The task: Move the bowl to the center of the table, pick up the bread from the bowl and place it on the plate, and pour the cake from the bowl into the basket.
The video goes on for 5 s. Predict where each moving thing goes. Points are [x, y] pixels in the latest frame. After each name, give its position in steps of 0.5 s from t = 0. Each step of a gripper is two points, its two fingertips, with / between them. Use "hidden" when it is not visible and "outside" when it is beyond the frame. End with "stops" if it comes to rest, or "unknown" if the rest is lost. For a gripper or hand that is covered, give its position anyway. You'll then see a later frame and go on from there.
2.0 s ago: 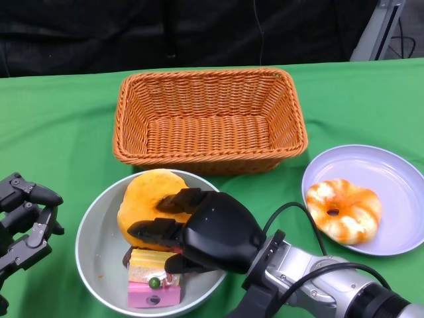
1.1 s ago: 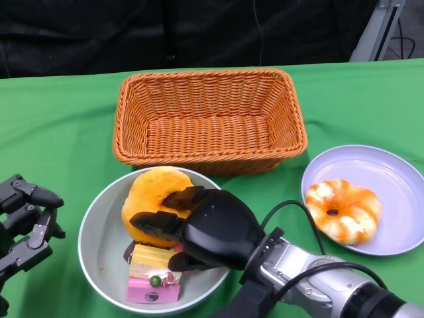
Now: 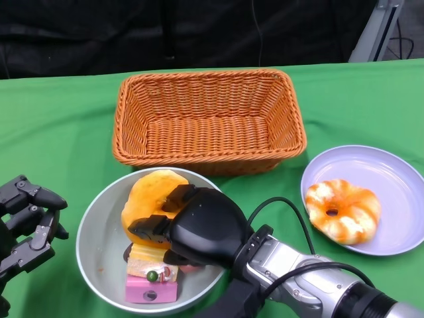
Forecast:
golden bread roll: [157, 211] [159, 213] [157, 214] [159, 215] [162, 217] [164, 218] [166, 216] [165, 210] [163, 203] [180, 188] [220, 163]
yellow cake slice: [153, 262] [152, 262] [151, 262] [152, 265] [153, 268] stops
magenta cake slice: [151, 289] [150, 289] [149, 289] [149, 292] stops
salmon pink striped cake slice: [188, 248] [189, 248] [188, 249] [189, 252] [190, 255] stops
right black robot gripper: [164, 258]/[129, 229] [161, 255]/[127, 228] [160, 255]/[125, 229] [159, 255]/[129, 232] [159, 255]/[134, 236] [160, 253]/[140, 239] [159, 247]/[143, 238] [153, 230]/[139, 223] [149, 209]/[134, 205] [169, 184]/[154, 181] [218, 154]/[203, 148]

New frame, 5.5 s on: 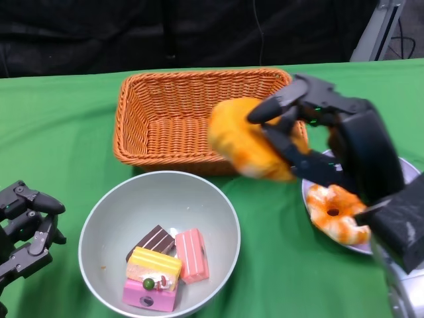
golden bread roll: [257, 139] [302, 155] [347, 170] [385, 182] [392, 178] [394, 186] [397, 194] [396, 199] [393, 205] stops
ring-shaped bread: [343, 211] [343, 211] [343, 211] [343, 211] [345, 203] [343, 205] [342, 208] stops
left black robot gripper: [56, 214]/[64, 209] [52, 214]/[60, 209] [49, 214]/[57, 209] [46, 214]/[54, 210] [44, 215]/[52, 211] [44, 216]/[52, 212] [44, 216]/[52, 212] [44, 216]/[53, 211] [47, 213]/[55, 203] [61, 232]/[71, 199] [70, 282]/[98, 226]
right black robot gripper: [263, 126]/[248, 119] [305, 140]/[291, 132] [347, 155]/[335, 146] [381, 167]/[370, 157] [385, 164]/[370, 156] [381, 166]/[369, 146] [377, 167]/[369, 135] [377, 168]/[372, 129] [386, 167]/[380, 131] [389, 171]/[377, 153] [386, 178]/[375, 166]

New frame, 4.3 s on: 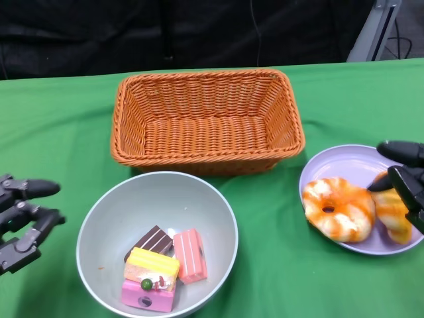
yellow cake slice: [153, 269] [153, 269] [153, 269] [153, 269] [152, 269] [151, 269] [150, 268] [152, 264] [155, 261] [156, 260] [152, 264]
magenta cake slice: [149, 295] [149, 295] [149, 295] [149, 295] [148, 295] [147, 295] [147, 294] [152, 291] [156, 288] stops
left black robot gripper: [57, 211]/[60, 188] [67, 262]/[87, 215] [75, 304]/[110, 243] [80, 309]/[117, 271] [88, 308]/[125, 281] [94, 306]/[131, 286] [95, 306]/[130, 288] [97, 306]/[135, 286] [100, 306]/[141, 283] [103, 305]/[141, 285] [106, 305]/[135, 294]
right black robot gripper: [390, 168]/[378, 147] [387, 175]/[375, 161] [386, 182]/[374, 172] [387, 185]/[374, 177] [386, 187]/[374, 179] [385, 188]/[374, 180] [383, 189]/[372, 181] stops

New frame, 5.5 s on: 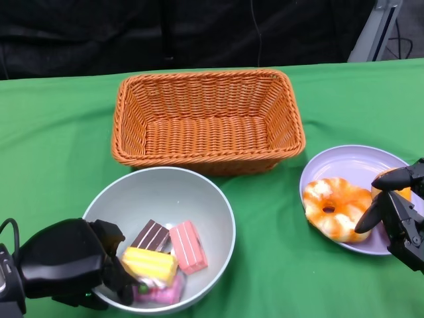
pale grey bowl: [157, 241] [157, 240] [158, 236] [160, 235] [164, 238] [174, 227] [181, 190] [194, 136] [211, 94] [235, 72] [251, 50]
yellow cake slice: [149, 268] [156, 260] [159, 256] [161, 254] [165, 257] [175, 247] [184, 209] [197, 151] [205, 117] hidden hidden
magenta cake slice: [157, 289] [159, 286] [162, 279] [166, 274] [170, 277] [181, 270] [184, 254] hidden hidden hidden hidden
chocolate striped cake slice: [149, 240] [148, 240] [149, 240] [149, 242] [152, 246] [163, 235] [166, 222] hidden hidden hidden hidden
salmon pink striped cake slice: [188, 247] [188, 246] [188, 243] [188, 244] [193, 247] [208, 235] [214, 198] [225, 143] [232, 109] hidden hidden
left black robot gripper: [109, 305]/[129, 303] [111, 305]/[127, 302] [117, 302]/[130, 290] [123, 301]/[135, 279] [126, 307]/[139, 279] [133, 301]/[144, 272] [146, 264]/[153, 230] [167, 206]/[168, 164] [191, 157]/[185, 107] [221, 127]/[208, 71] [234, 75]/[204, 29]
right black robot gripper: [384, 191]/[372, 184] [385, 191]/[372, 184] [384, 191]/[372, 183] [384, 190]/[372, 182] [383, 190]/[371, 182] [381, 190]/[371, 182] [372, 196]/[361, 188] [351, 211]/[339, 203] [337, 223]/[325, 216] [335, 227]/[323, 222] [331, 232]/[321, 226]

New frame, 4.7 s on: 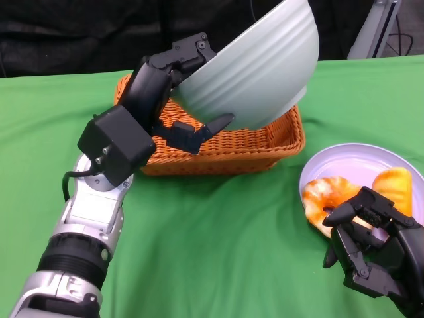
pale grey bowl: [245, 64] [255, 40] [233, 26] [217, 34] [221, 40] [216, 41] [209, 67] [187, 130] [158, 214] [147, 227] [136, 240]
yellow cake slice: hidden hidden [218, 130] hidden hidden [149, 128] hidden hidden [149, 128] stops
chocolate striped cake slice: hidden hidden [240, 99] [227, 134] [229, 134] [229, 134] hidden hidden [229, 134] stops
left black robot gripper: [234, 117]/[217, 58] [235, 48]/[195, 10] [194, 21]/[179, 33] [182, 18]/[172, 43] [189, 21]/[176, 46] [192, 46]/[159, 16] [182, 126]/[164, 77] [155, 211]/[152, 171] [118, 292]/[126, 273] [110, 303]/[117, 288] [103, 314]/[107, 303]
right black robot gripper: [335, 229]/[323, 223] [329, 234]/[319, 229] [327, 237]/[315, 231] [327, 237]/[315, 231] [325, 237]/[313, 231] [321, 234]/[309, 229] [320, 233]/[309, 228] [322, 231]/[311, 226] [327, 227]/[315, 223] stops

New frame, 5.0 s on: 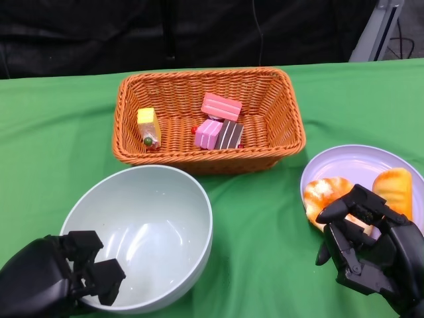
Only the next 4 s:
pale grey bowl: [136, 240] [153, 238] [170, 236] [180, 235] stops
left black robot gripper: [103, 314]/[107, 303] [115, 310]/[133, 297] [127, 307]/[159, 291] [130, 296]/[168, 267] [119, 275]/[153, 216] [111, 257]/[139, 182] [111, 247]/[131, 212] [113, 242]/[125, 239] [118, 253]/[129, 252]
right black robot gripper: [327, 225]/[317, 220] [328, 223]/[317, 218] [329, 221]/[318, 215] [329, 221]/[318, 215] [327, 222]/[316, 217] [325, 225]/[314, 220] [323, 230]/[312, 225] [319, 236]/[308, 231] [311, 242]/[299, 238]

